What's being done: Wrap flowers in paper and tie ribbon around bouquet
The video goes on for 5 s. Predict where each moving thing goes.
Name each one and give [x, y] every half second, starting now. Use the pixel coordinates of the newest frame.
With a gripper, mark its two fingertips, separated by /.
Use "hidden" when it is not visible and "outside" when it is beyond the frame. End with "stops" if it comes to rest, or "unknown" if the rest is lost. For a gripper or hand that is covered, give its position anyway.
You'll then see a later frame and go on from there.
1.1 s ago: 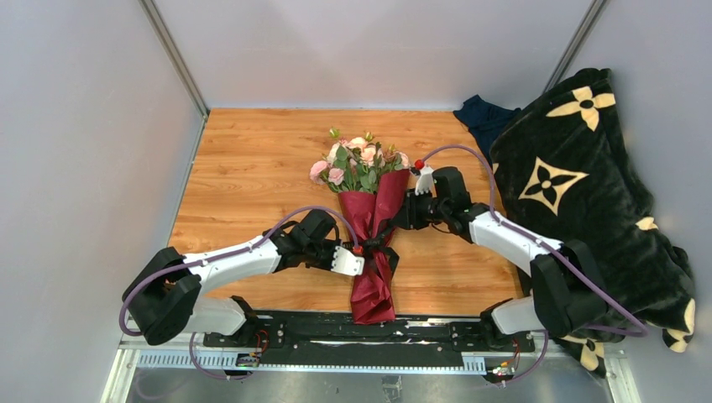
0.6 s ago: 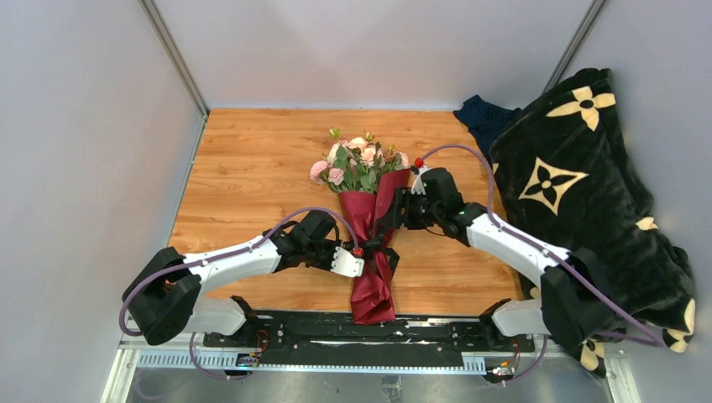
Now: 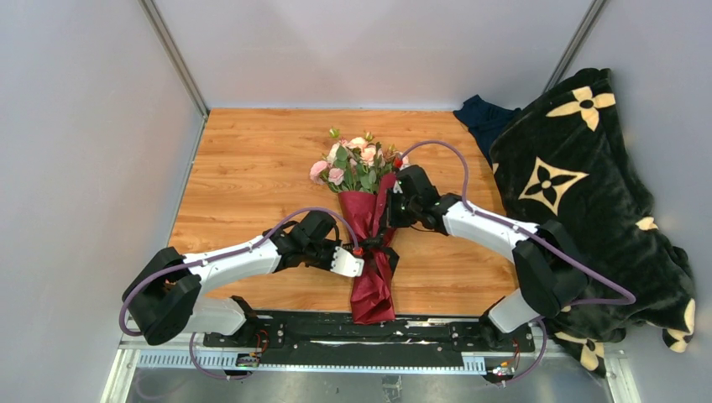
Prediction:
black ribbon with gold lettering: [376, 248] [365, 246] [362, 246] [363, 246] [359, 245] [359, 245] [358, 244] [356, 247] stops
robot's left gripper: [331, 254]/[331, 254] [312, 234]/[312, 234] [305, 233]/[305, 233] [300, 236]/[300, 236] stops
robot's right gripper: [380, 222]/[380, 222] [419, 230]/[419, 230] [425, 237]/[425, 237] [429, 240]/[435, 243] [378, 219]/[390, 213] [367, 232]/[369, 231] [366, 229]/[366, 229] [388, 258]/[389, 255] [387, 264]/[399, 256] [380, 251]/[392, 241] [377, 239]/[377, 239]

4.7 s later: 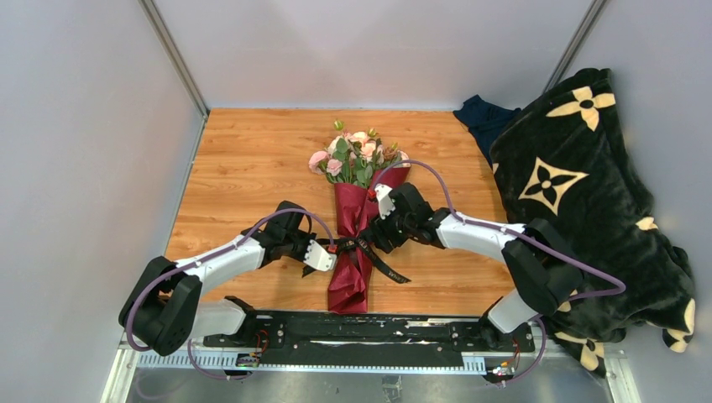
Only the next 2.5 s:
robot's left gripper: [302, 239]/[302, 239] [301, 235]/[301, 235] [300, 226]/[300, 226] [303, 229]/[303, 229] [300, 216]/[302, 250] [245, 193]/[275, 212]
robot's right gripper: [375, 245]/[386, 235] [381, 243]/[381, 243] [402, 252]/[402, 252] [410, 252]/[410, 252] [417, 222]/[433, 218] [453, 195]/[477, 194]

